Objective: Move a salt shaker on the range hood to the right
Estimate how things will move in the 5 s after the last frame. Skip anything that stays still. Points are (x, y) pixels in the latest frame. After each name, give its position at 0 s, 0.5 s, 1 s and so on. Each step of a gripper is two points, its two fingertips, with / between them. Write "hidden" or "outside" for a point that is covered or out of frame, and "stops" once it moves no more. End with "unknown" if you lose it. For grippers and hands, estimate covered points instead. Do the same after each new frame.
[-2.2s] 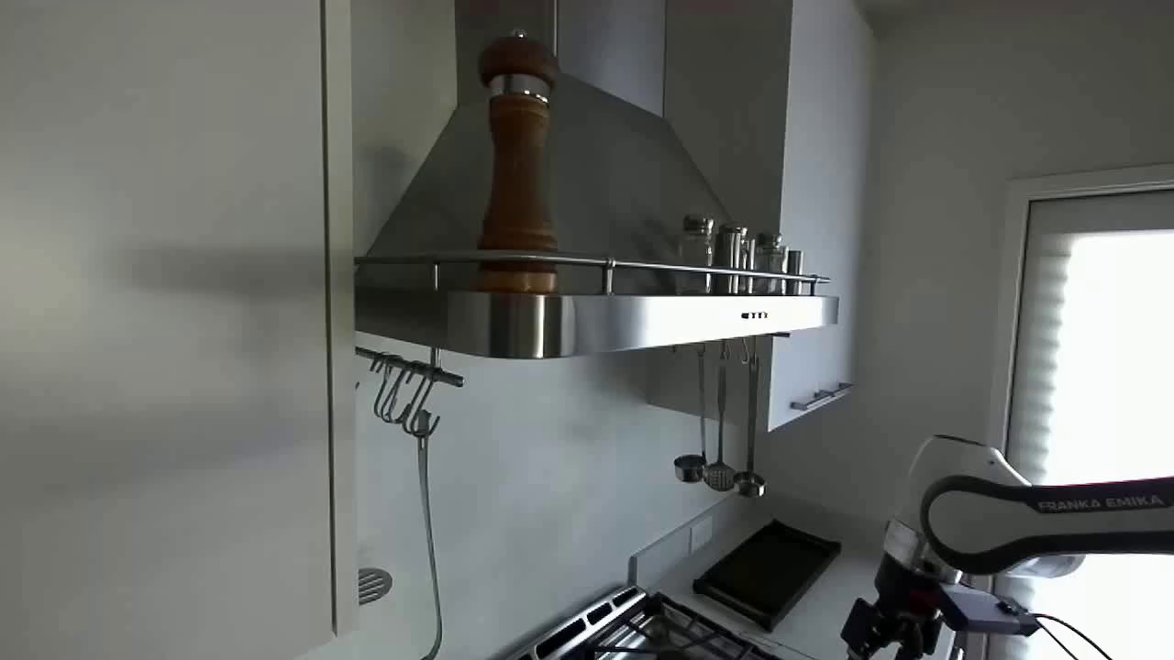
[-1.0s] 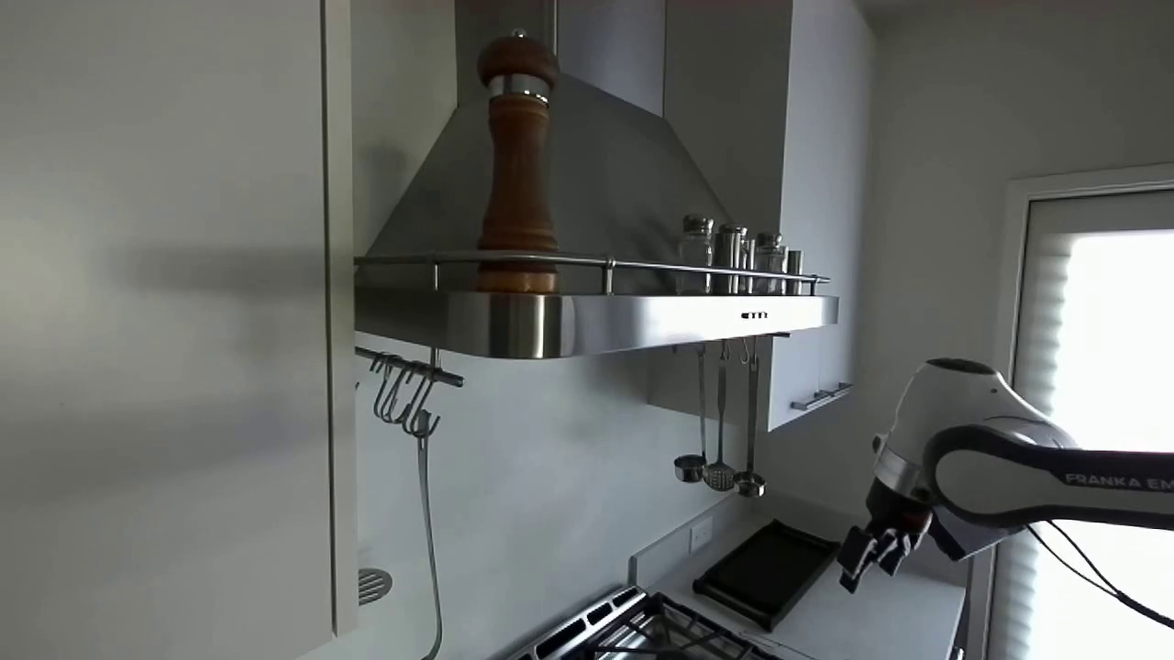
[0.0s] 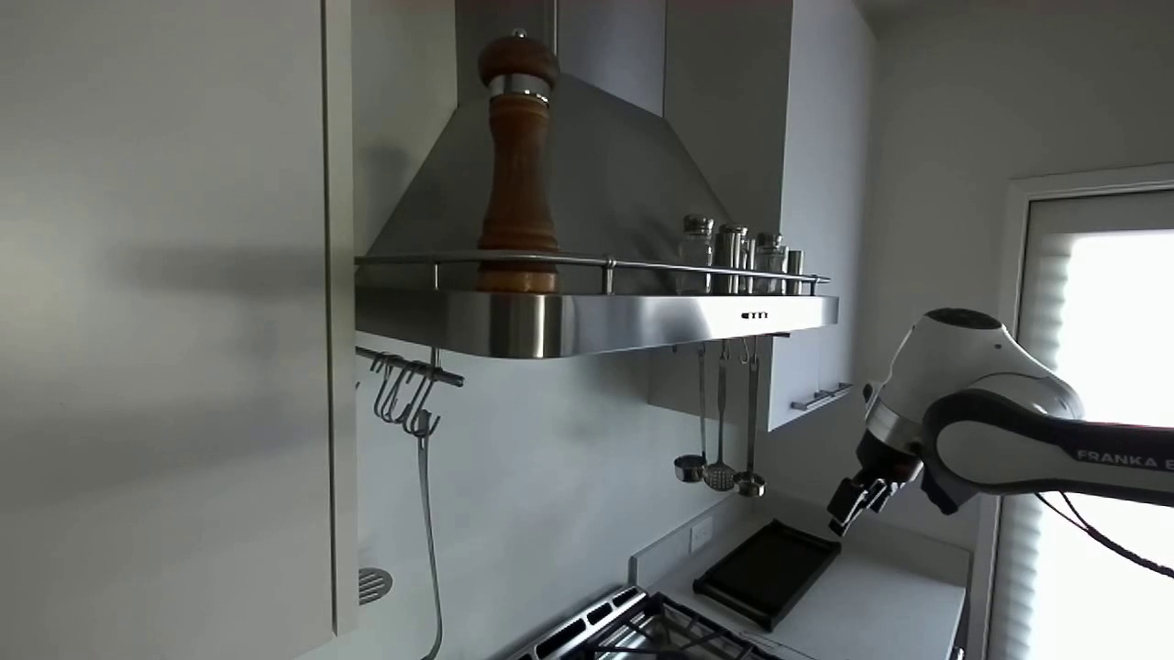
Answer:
gripper: (869, 509)/(837, 532) (921, 473)/(887, 500) (945, 416)/(910, 448) (943, 403)/(907, 435) (932, 324)/(893, 356) (878, 265)/(839, 299) (868, 259)/(829, 292) (869, 236)/(829, 267) (839, 238)/(800, 266) (810, 237)/(769, 259) (798, 246)/(756, 261)

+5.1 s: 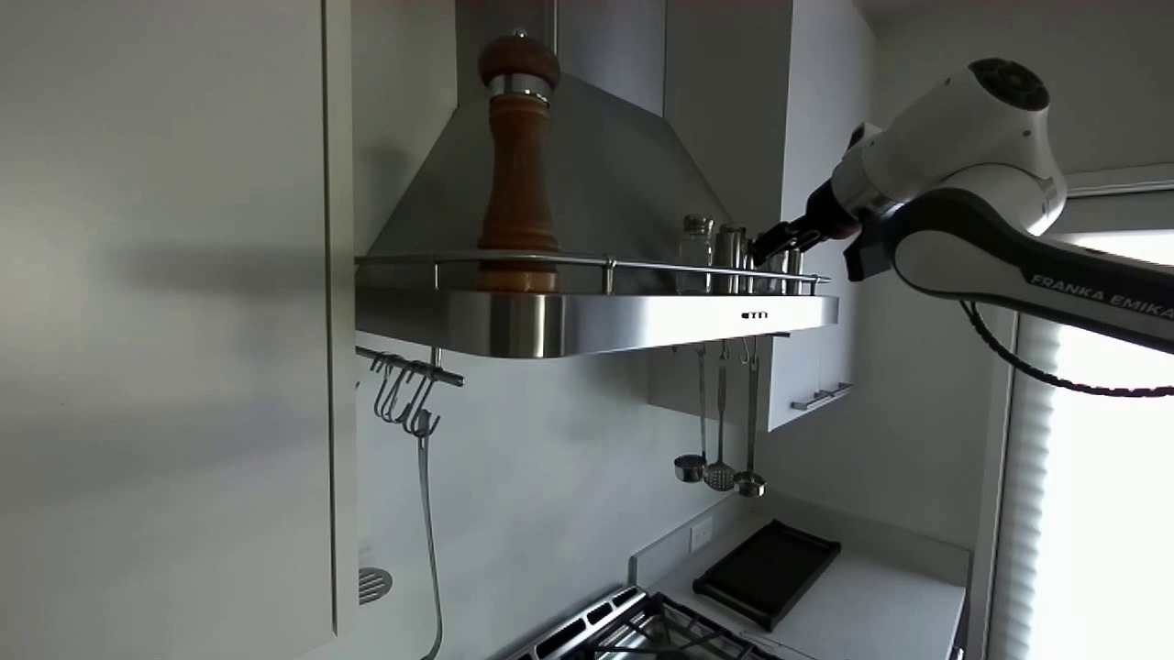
glass salt shaker with metal cap: (769, 264) (769, 264) (769, 264) (770, 264) (771, 261) (772, 256) (776, 246) (782, 243) (798, 238) (818, 233) (818, 229)
gripper: (797, 248)/(755, 262) (792, 247)/(753, 254) (784, 247)/(752, 251) (776, 247)/(756, 249) (776, 244)/(757, 246) (779, 235)/(760, 235) (782, 223)/(762, 222) (788, 221)/(769, 221) (802, 218)/(783, 219) (825, 214)/(806, 215) (824, 210)/(805, 211)

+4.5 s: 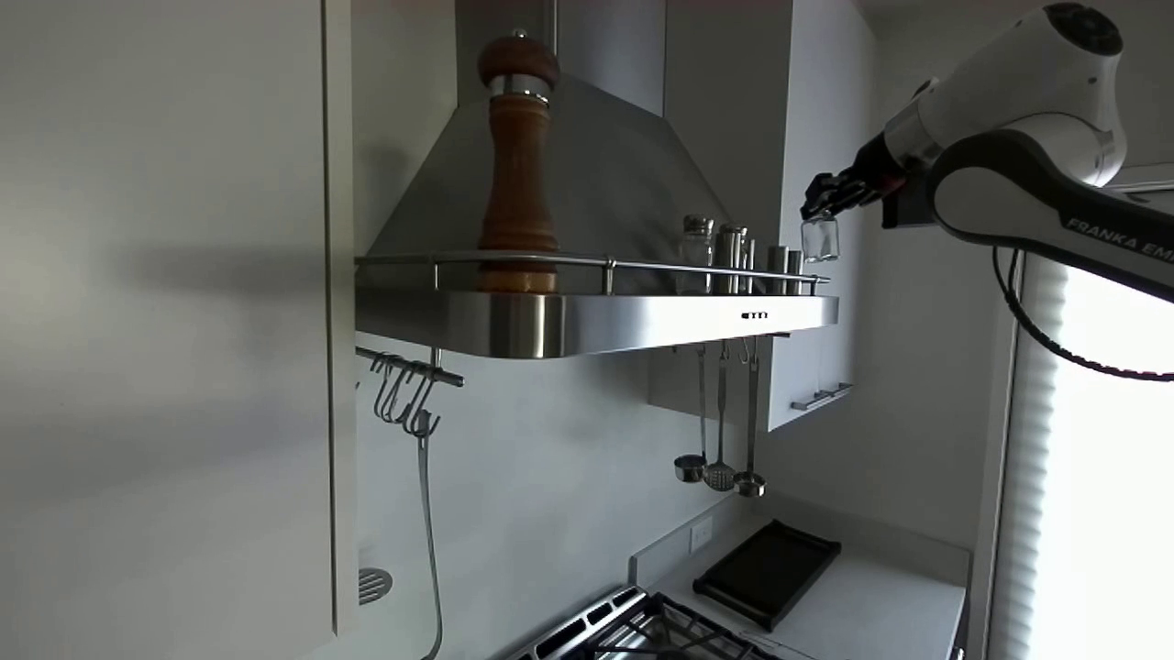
glass salt shaker with metal cap: (818, 233) (818, 229) (809, 233) (800, 236) (791, 240) (791, 246) (792, 252) (793, 258) stops
gripper: (824, 214)/(805, 215) (825, 210)/(806, 211) (809, 212)/(791, 212) (796, 214)/(779, 213) (795, 220)/(779, 219) (791, 226)/(774, 225) (794, 231)/(777, 230) (797, 239)/(781, 239) (797, 246)/(781, 246) stops

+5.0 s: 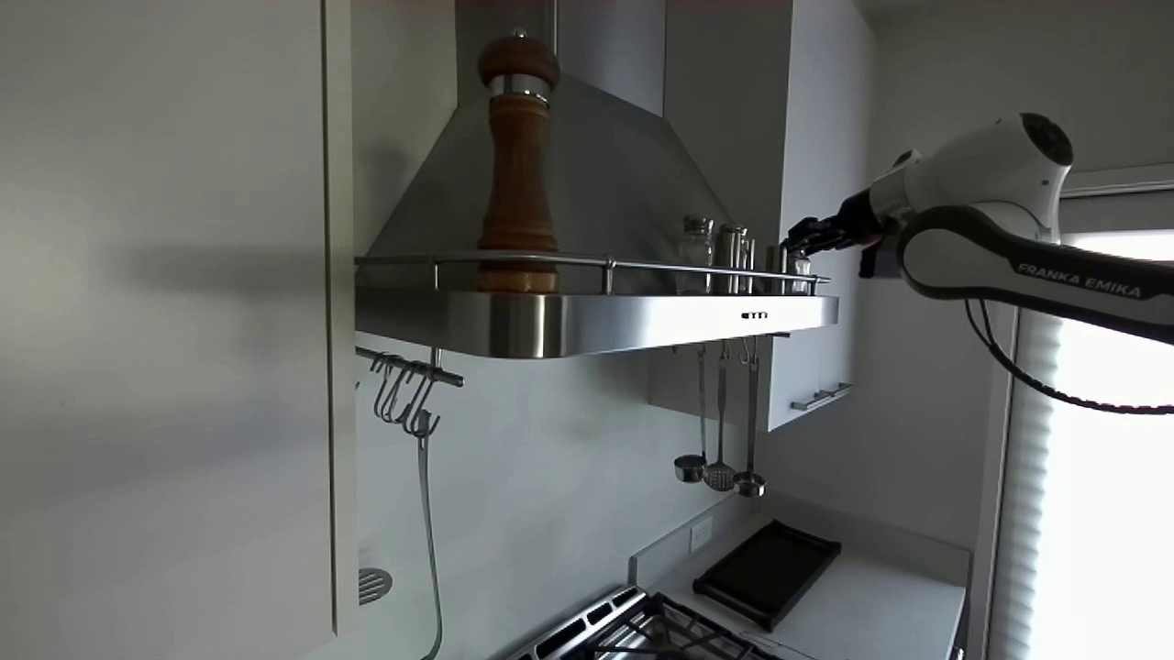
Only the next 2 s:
gripper: (802, 251)/(782, 251) (825, 241)/(786, 239) (831, 238)/(792, 236) (845, 216)/(805, 216) (869, 220)/(828, 227)

